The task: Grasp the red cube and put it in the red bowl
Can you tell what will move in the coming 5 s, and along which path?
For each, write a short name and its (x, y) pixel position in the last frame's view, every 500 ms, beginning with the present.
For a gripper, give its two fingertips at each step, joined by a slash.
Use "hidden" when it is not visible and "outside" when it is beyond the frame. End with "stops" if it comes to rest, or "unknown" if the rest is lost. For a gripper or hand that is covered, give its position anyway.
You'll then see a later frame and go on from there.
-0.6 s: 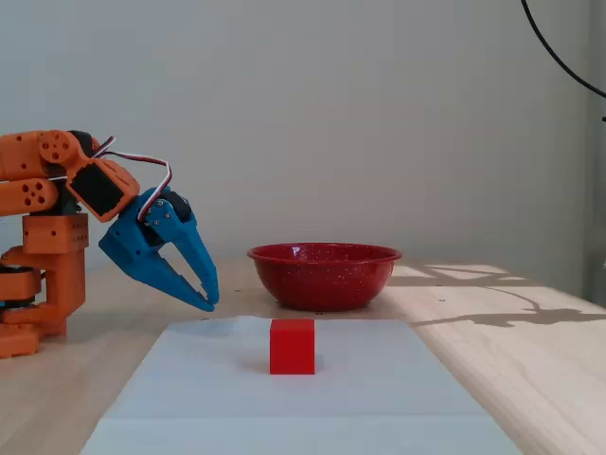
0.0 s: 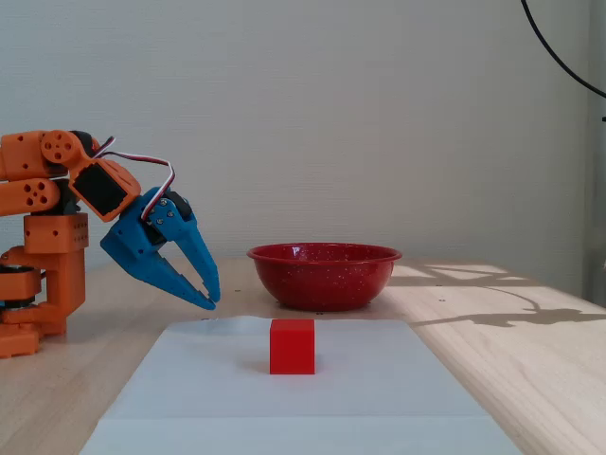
blue gripper: (212, 308)/(217, 300) (198, 276)/(203, 268) (183, 244)/(190, 237) (188, 226)/(206, 220) (219, 250)/(289, 239) (239, 289)/(351, 260) (247, 319)/(371, 284) (251, 345)/(378, 312) (255, 371)/(384, 339) (262, 369)/(316, 368) (253, 368)/(319, 368)

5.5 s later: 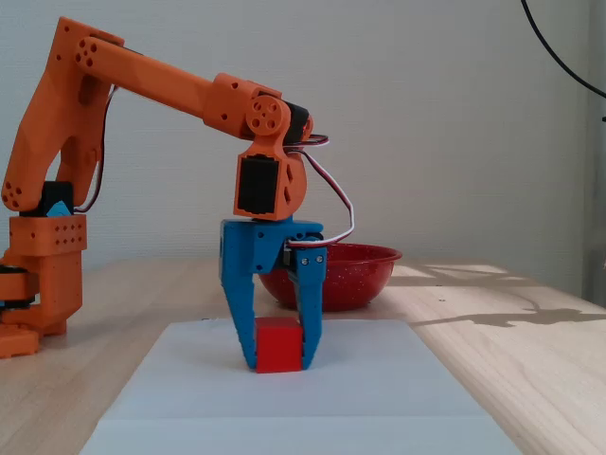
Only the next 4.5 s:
red cube: (278, 345) (308, 227) hidden hidden hidden hidden hidden hidden hidden hidden
blue gripper: (252, 367)/(305, 368) (287, 245)/(335, 242) (295, 227)/(341, 220) (296, 234)/(340, 223) (297, 242)/(340, 226) (288, 184)/(294, 178) (237, 186)/(243, 179) (233, 268)/(237, 260) (233, 286)/(237, 277) (217, 303)/(222, 295)

